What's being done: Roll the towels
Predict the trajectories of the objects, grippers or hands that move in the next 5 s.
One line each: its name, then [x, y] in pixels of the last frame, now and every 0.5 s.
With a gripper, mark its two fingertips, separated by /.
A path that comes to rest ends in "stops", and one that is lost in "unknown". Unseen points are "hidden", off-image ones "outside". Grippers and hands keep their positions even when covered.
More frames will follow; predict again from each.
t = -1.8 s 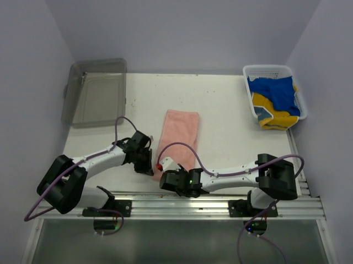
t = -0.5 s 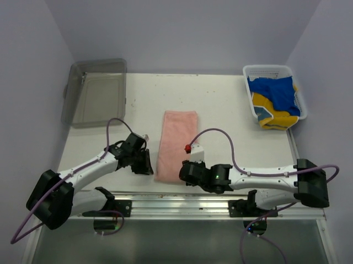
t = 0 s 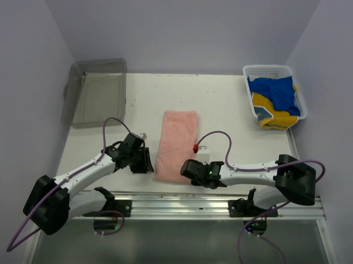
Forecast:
pink towel: [177, 147] [177, 147] [177, 147] [177, 147] [178, 148] [179, 148] [179, 148] [180, 142] [181, 134] [182, 128] [182, 126]
robot's left gripper: [147, 171]/[153, 170] [149, 176]/[158, 175] [154, 175]/[162, 174] [158, 177]/[158, 177] [153, 178]/[162, 176] [155, 181]/[161, 180] [156, 182]/[156, 182] [159, 166]/[159, 166] [161, 151]/[161, 151] [162, 138]/[166, 137] [164, 131]/[168, 131]
robot's right gripper: [194, 179]/[195, 179] [191, 180]/[199, 180] [190, 181]/[192, 181] [191, 181]/[192, 181] [193, 181]/[195, 181] [192, 181]/[199, 181] [193, 182]/[193, 182] [196, 169]/[196, 169] [198, 154]/[198, 154] [197, 142]/[198, 142] [196, 131]/[197, 131]

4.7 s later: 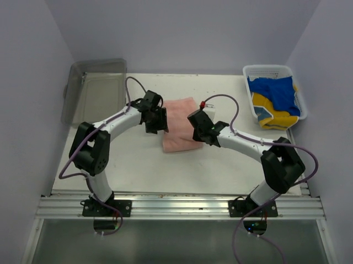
pink towel: [182, 126] [182, 126] [183, 125] [184, 124] [185, 123] [185, 123] [187, 133] [189, 144] [190, 148] stops
robot's left gripper: [158, 133]/[168, 131] [172, 139]/[175, 139] [176, 141]/[179, 141] [179, 138]/[181, 138] [175, 136]/[178, 136] [175, 137]/[178, 136] [167, 148]/[170, 147] [170, 149]/[173, 149] [170, 150]/[173, 149] [170, 150]/[173, 149] [167, 143]/[172, 143]
robot's right gripper: [197, 136]/[199, 136] [196, 131]/[199, 131] [190, 131]/[198, 130] [191, 135]/[195, 133] [195, 132]/[195, 132] [194, 132]/[194, 132] [181, 158]/[181, 158] [182, 160]/[184, 159] [185, 171]/[185, 171] [188, 166]/[188, 166] [179, 158]/[184, 155]

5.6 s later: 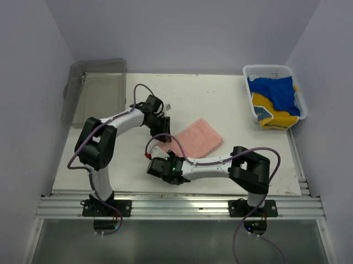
robot's left gripper: [166, 141]/[171, 141] [164, 134]/[169, 133] [154, 135]/[164, 132] [153, 145]/[166, 142] [164, 147]/[164, 146] [162, 147]/[162, 147] [161, 147]/[161, 147] [147, 139]/[161, 136] [155, 140]/[156, 139] [165, 142]/[165, 142] [169, 142]/[169, 142]
robot's right gripper: [171, 172]/[179, 163] [176, 165]/[177, 165] [173, 163]/[173, 163] [172, 164]/[173, 164] [173, 164]/[176, 163] [162, 161]/[172, 152] [170, 160]/[171, 160] [169, 158]/[170, 158] [168, 157]/[169, 157] [171, 158]/[171, 159] [171, 157]/[173, 159]

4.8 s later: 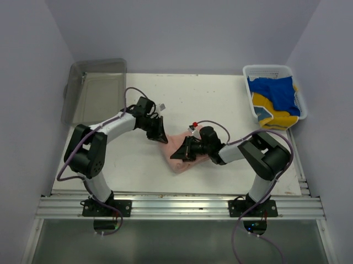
robot's left gripper: [168, 142]/[168, 142] [171, 142]/[171, 142] [172, 142]/[172, 142] [172, 141]/[172, 141] [173, 141]/[173, 141] [172, 141]/[177, 140] [158, 140]/[171, 137] [160, 145]/[173, 141] [172, 143]/[173, 143] stops
robot's right gripper: [171, 158]/[172, 158] [175, 155]/[183, 157] [163, 158]/[172, 150] [172, 164]/[180, 153] [176, 166]/[184, 157] [177, 163]/[183, 159] [171, 161]/[176, 159] [170, 161]/[174, 161] [172, 160]/[179, 159] [171, 158]/[183, 150] [173, 159]/[180, 153]

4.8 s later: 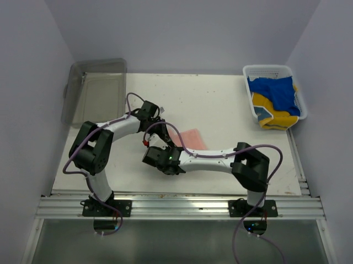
robot's left gripper: [169, 144]/[172, 143] [168, 143]/[172, 142] [164, 139]/[174, 135] [169, 139]/[182, 135] [179, 144]/[187, 141] [175, 142]/[176, 142] [171, 145]/[173, 144] [171, 145]/[173, 144] [166, 145]/[176, 141] [164, 144]/[179, 139] [172, 147]/[186, 142]
robot's right gripper: [169, 162]/[178, 153] [178, 155]/[178, 155] [187, 155]/[188, 155] [187, 155]/[188, 155] [184, 155]/[184, 155] [183, 152]/[192, 151] [165, 162]/[176, 153] [169, 158]/[178, 151] [176, 154]/[180, 152] [183, 154]/[186, 153] [184, 153]/[187, 153]

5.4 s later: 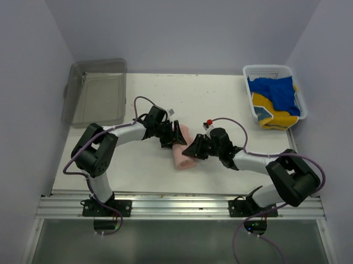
pink towel: [184, 147] [186, 146] [186, 145] [183, 144] [172, 143] [171, 143] [172, 142] [171, 142] [153, 106] [123, 70] [105, 62]
robot's left gripper: [177, 147]/[186, 144] [183, 145]/[185, 144] [181, 145]/[184, 144] [178, 145]/[185, 142] [165, 144]/[178, 139] [164, 146]/[178, 141] [168, 147]/[179, 143] [173, 145]/[177, 144] [164, 123]/[168, 121] [116, 69]/[119, 65] [110, 70]/[110, 66]
robot's right gripper: [183, 154]/[185, 155] [176, 151]/[192, 148] [177, 161]/[190, 152] [184, 157]/[189, 154] [176, 155]/[180, 153] [174, 155]/[178, 154] [174, 155]/[178, 154] [171, 154]/[182, 154] [188, 135]/[203, 134] [192, 140]/[209, 139] [188, 143]/[204, 142]

